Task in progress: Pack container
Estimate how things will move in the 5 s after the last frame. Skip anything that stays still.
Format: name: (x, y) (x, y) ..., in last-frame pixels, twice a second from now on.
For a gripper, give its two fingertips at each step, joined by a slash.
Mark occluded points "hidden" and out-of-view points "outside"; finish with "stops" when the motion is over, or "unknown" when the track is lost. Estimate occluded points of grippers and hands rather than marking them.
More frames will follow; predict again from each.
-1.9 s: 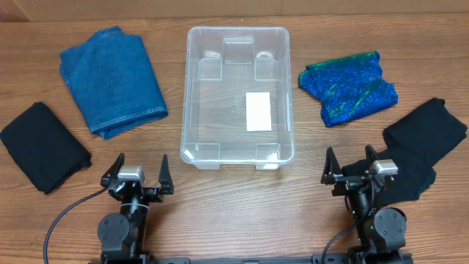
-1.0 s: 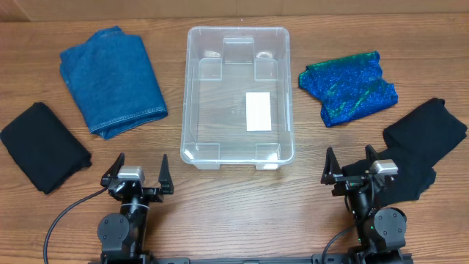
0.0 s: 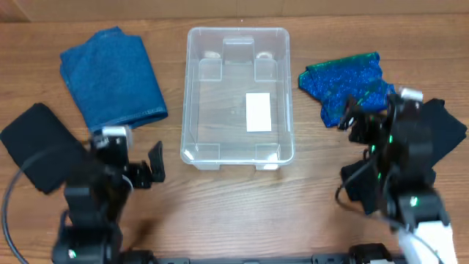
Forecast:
sparkly blue-green cloth: (349, 87) (349, 87) (345, 86) (315, 81) (266, 80) (235, 88) (238, 91) (241, 94) stops
folded black cloth: (388, 178) (388, 178) (388, 178) (388, 178) (388, 178) (388, 178) (388, 178) (388, 178) (388, 178) (387, 177) (371, 142)
robot's right gripper: (349, 99)/(388, 108) (352, 103)/(375, 121) (353, 105)/(363, 117) (362, 58)/(362, 58) (265, 86)/(265, 86) (234, 70)/(234, 70) (261, 71)/(291, 53) (416, 81)/(445, 111) (391, 164)/(400, 197) (391, 182)/(393, 189) (377, 137)/(377, 138)

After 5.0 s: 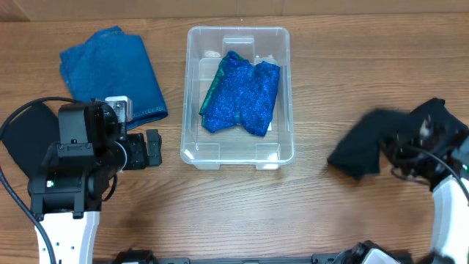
folded black cloth: (371, 142) (249, 117) (232, 136) stops
folded black cloth: (425, 135) (425, 135) (425, 135) (425, 135) (425, 135) (408, 112) (346, 60) (270, 55) (224, 58) (221, 71) (220, 75)
robot's right gripper: (377, 137)/(377, 138) (243, 127)/(243, 126) (236, 136)/(245, 113) (362, 67)/(404, 80) (436, 136)/(452, 166) (427, 133)/(427, 134) (331, 52)/(331, 52) (245, 25)/(245, 25) (228, 47)/(228, 47) (211, 58)/(211, 58) (236, 53)/(263, 55)

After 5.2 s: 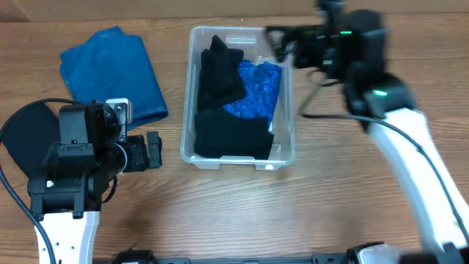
folded black cloth: (45, 147) (45, 147) (45, 147) (45, 147) (49, 145) (60, 130) (180, 106) (251, 115) (240, 124) (233, 130) (233, 130)
robot's left gripper: (118, 146)/(160, 142) (113, 152)/(155, 143) (100, 155)/(143, 142) (6, 189)/(27, 149) (21, 182)/(40, 152) (53, 144)/(54, 143) (202, 85)/(203, 86) (218, 135)/(218, 136) (210, 79)/(235, 108) (223, 124)/(223, 124) (45, 79)/(85, 60)
robot's right gripper: (272, 31)/(303, 30) (307, 96)/(324, 99) (321, 101)/(351, 110) (395, 110)/(428, 138) (396, 118)/(431, 145) stops

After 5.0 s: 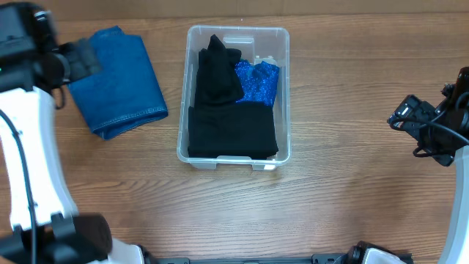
folded blue jeans: (113, 82) (116, 81) (137, 73) (156, 61) (212, 80) (245, 94) (238, 100) stops
robot's left gripper: (55, 73)/(97, 57) (67, 105)/(85, 87) (116, 88)/(116, 87) (175, 49)/(177, 49) (255, 69)/(257, 69) (217, 84)/(237, 89) (212, 57)/(212, 57) (207, 103)/(207, 104) (82, 84)/(127, 69) (73, 191)/(123, 176) (81, 214)/(129, 199)
robot's right gripper: (392, 119)/(428, 145) (392, 119)/(429, 144) (390, 118)/(426, 143) (386, 119)/(421, 143) (385, 119)/(420, 143) (385, 119)/(420, 143) (385, 119)/(420, 143) (385, 119)/(420, 143) (315, 79)/(354, 76) (338, 152)/(380, 151) (337, 173)/(378, 172)

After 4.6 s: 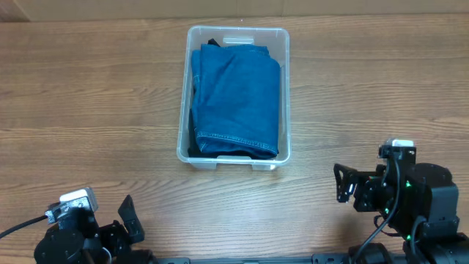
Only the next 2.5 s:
robot's left gripper: (81, 213)/(129, 199) (81, 214)/(130, 199) (82, 214)/(130, 199) (81, 214)/(130, 199) (113, 153)/(155, 152) (121, 155)/(161, 155)
robot's right gripper: (336, 168)/(377, 168) (336, 167)/(377, 162) (322, 160)/(359, 155) stops

